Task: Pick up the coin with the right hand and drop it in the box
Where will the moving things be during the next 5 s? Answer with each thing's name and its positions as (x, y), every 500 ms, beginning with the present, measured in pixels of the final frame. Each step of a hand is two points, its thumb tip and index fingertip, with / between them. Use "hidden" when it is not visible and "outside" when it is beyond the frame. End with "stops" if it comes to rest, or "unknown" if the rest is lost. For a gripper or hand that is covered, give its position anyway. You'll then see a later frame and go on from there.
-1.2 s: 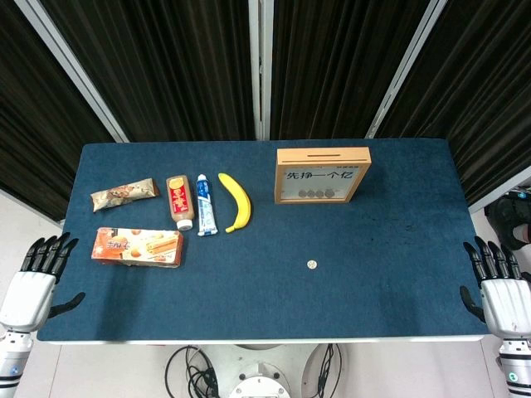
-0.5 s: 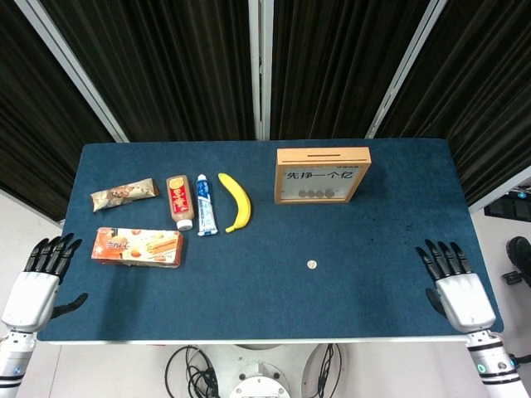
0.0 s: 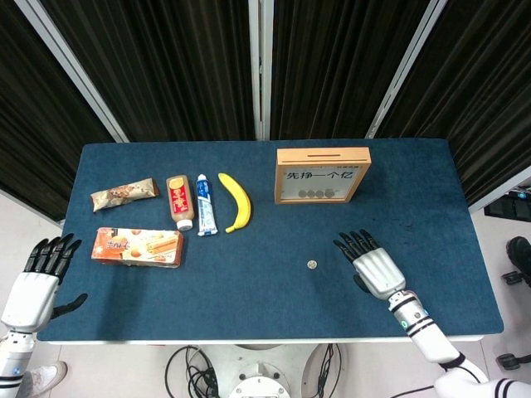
small silver coin: (312, 265) (312, 265) (312, 265) (312, 265) (312, 265) (313, 265) (315, 266) (317, 267) (316, 268) (316, 268) (320, 250)
right robot hand: (354, 276)/(334, 241) (326, 273)/(310, 250) (322, 273)/(309, 255) (319, 273)/(309, 260) (318, 271)/(310, 261) (317, 269)/(311, 262) (318, 269)/(312, 260) (318, 270)/(312, 259) (317, 270)/(314, 265) (317, 270)/(314, 266) (321, 251)/(319, 247)

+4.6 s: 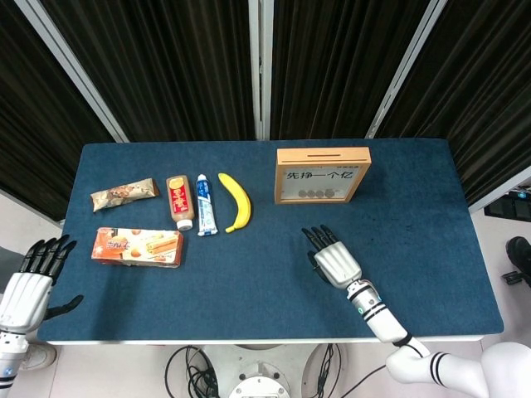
small silver coin: (316, 268) (321, 245) (340, 182) (342, 150) (340, 150) (337, 154) (336, 155) (336, 155) (327, 171) (319, 187) (316, 193)
right robot hand: (317, 269)/(314, 266) (322, 247)/(320, 243) (343, 184)/(342, 180) (344, 151)/(343, 146) (341, 152)/(340, 147) (338, 157)/(337, 151) (336, 157)/(336, 151) (338, 157)/(337, 150) (339, 157)/(338, 133) (365, 170)/(366, 132) (392, 182)/(394, 142)

